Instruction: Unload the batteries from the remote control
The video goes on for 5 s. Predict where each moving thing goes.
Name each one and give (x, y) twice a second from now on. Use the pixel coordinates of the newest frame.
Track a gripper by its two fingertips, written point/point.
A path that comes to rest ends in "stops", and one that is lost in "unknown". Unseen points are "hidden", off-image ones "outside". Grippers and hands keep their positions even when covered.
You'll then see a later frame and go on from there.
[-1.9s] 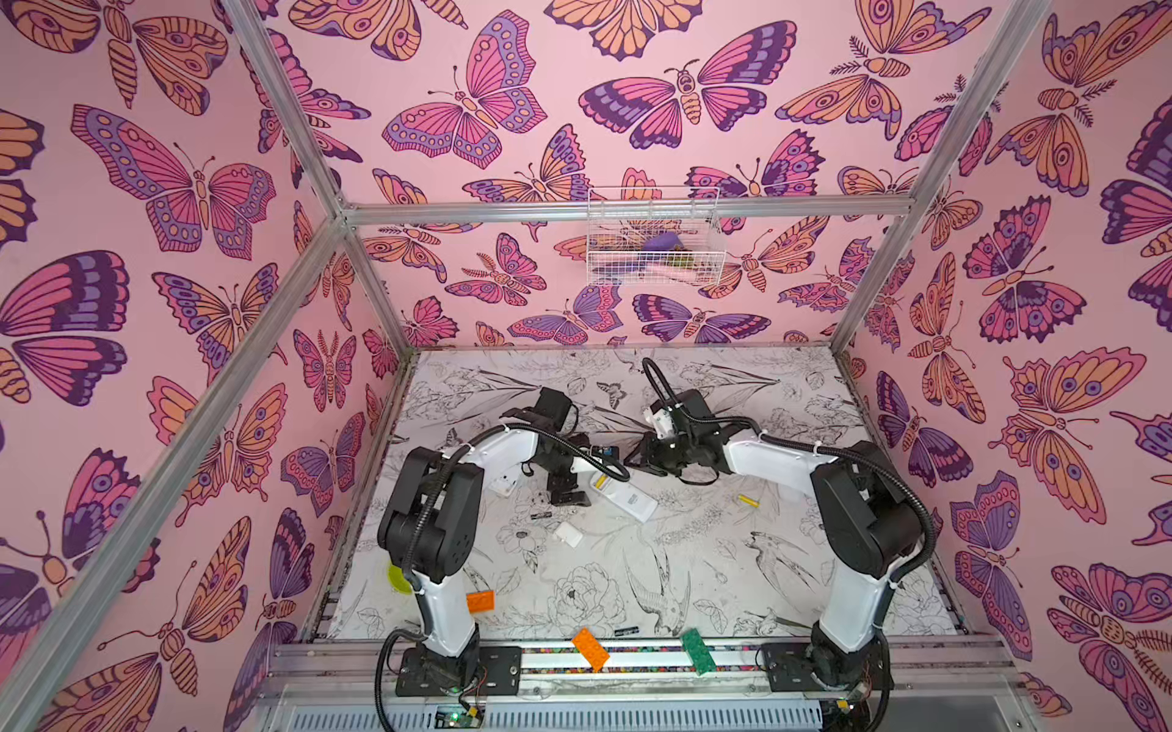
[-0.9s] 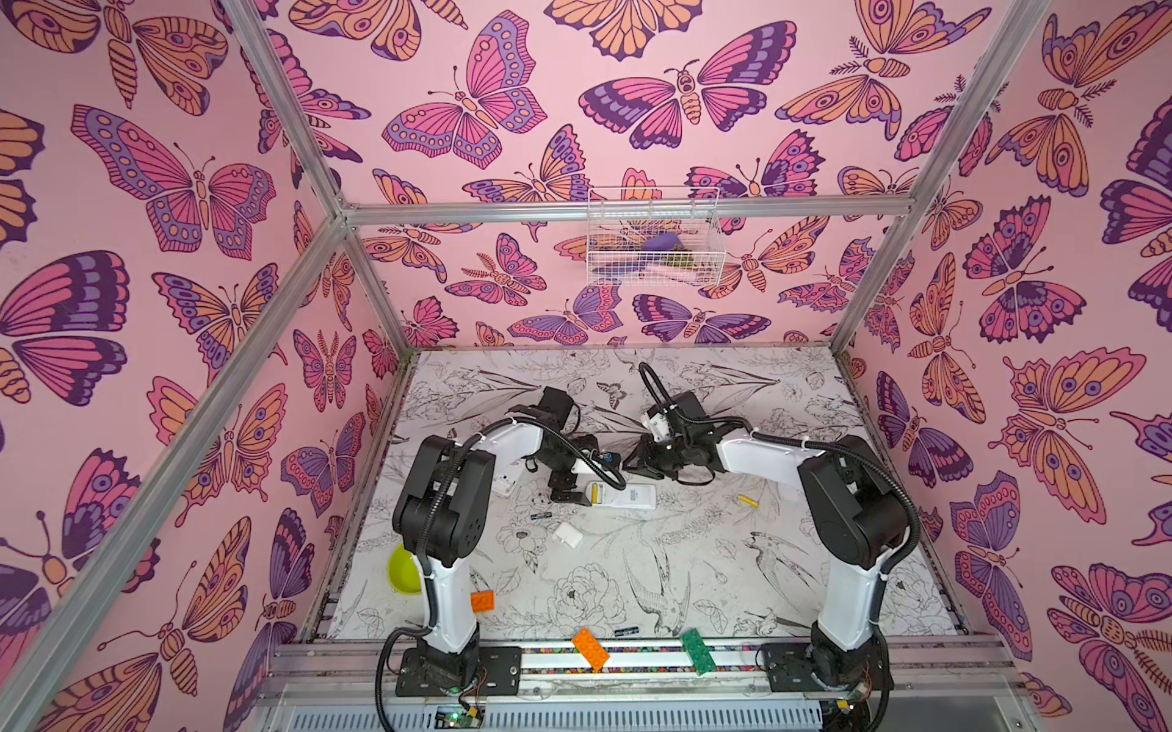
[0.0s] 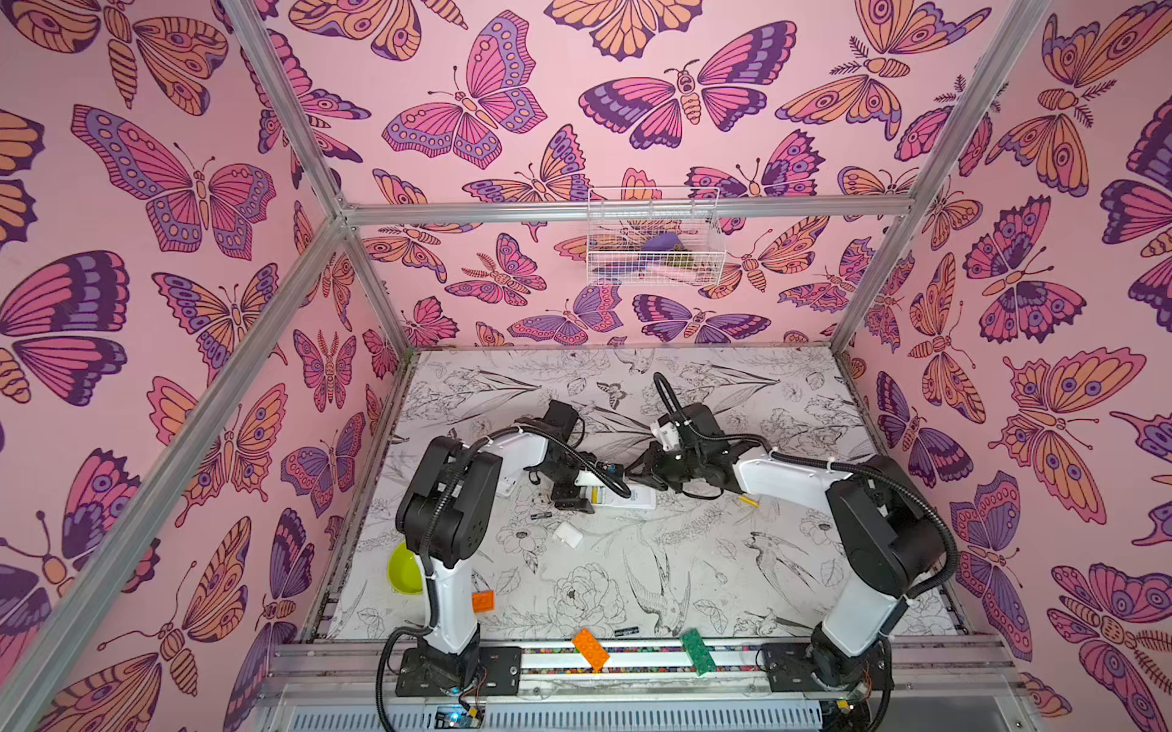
robot's left gripper: (598, 482)/(592, 513) (601, 484)/(597, 509) (601, 484)/(597, 509) (598, 484)/(595, 508) (598, 484)/(595, 508) (598, 480)/(595, 510) (593, 474)/(599, 505) (588, 482)/(595, 504) (587, 483)/(593, 498) (587, 484)/(589, 488) (581, 470)/(583, 474)

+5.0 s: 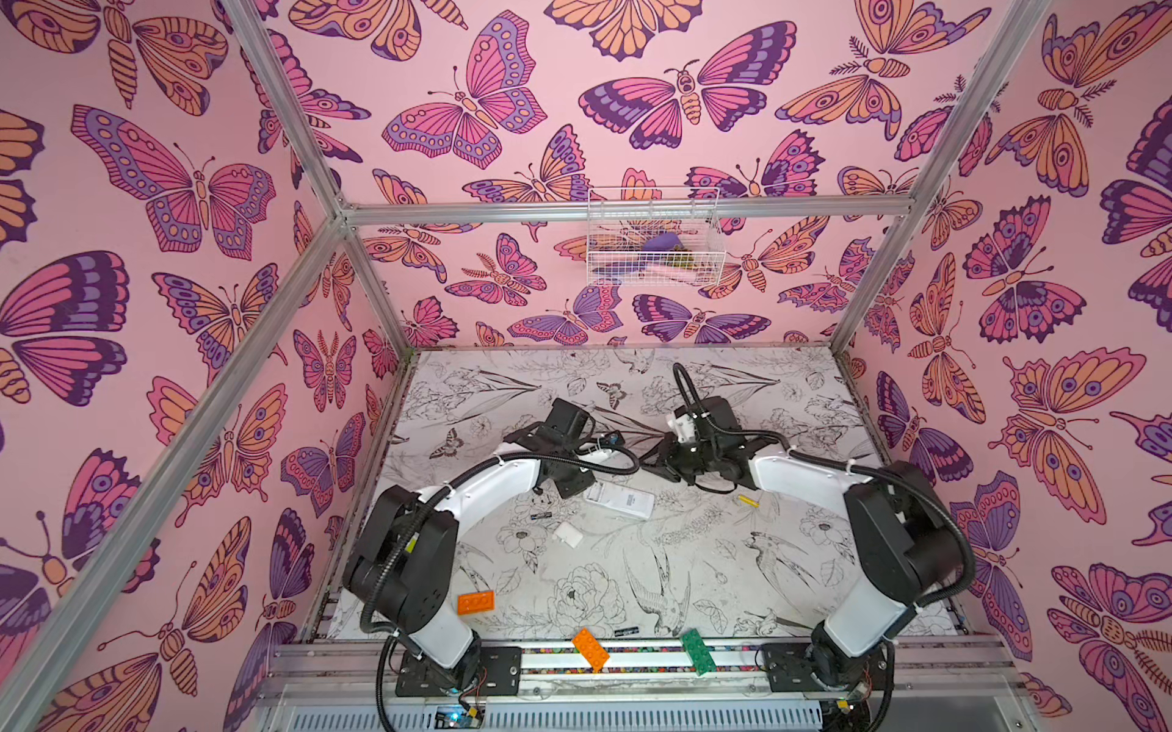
robot's left gripper: (581, 470)/(583, 474) (547, 469)/(550, 471) (547, 479)/(551, 482) (543, 476)/(556, 486) (515, 443)/(550, 466) (491, 435)/(534, 447) (482, 450)/(525, 459) (477, 441)/(521, 449) (476, 440)/(520, 447) (475, 444)/(520, 451) (467, 449)/(511, 451)
robot's right gripper: (638, 462)/(642, 465) (704, 451)/(708, 454) (725, 446)/(729, 450) (722, 449)/(726, 453) (710, 457)/(714, 461) (695, 456)/(700, 462) (698, 456)/(715, 468) (704, 453)/(733, 468) (719, 434)/(758, 446) (769, 442)/(818, 448) (772, 451)/(822, 455)

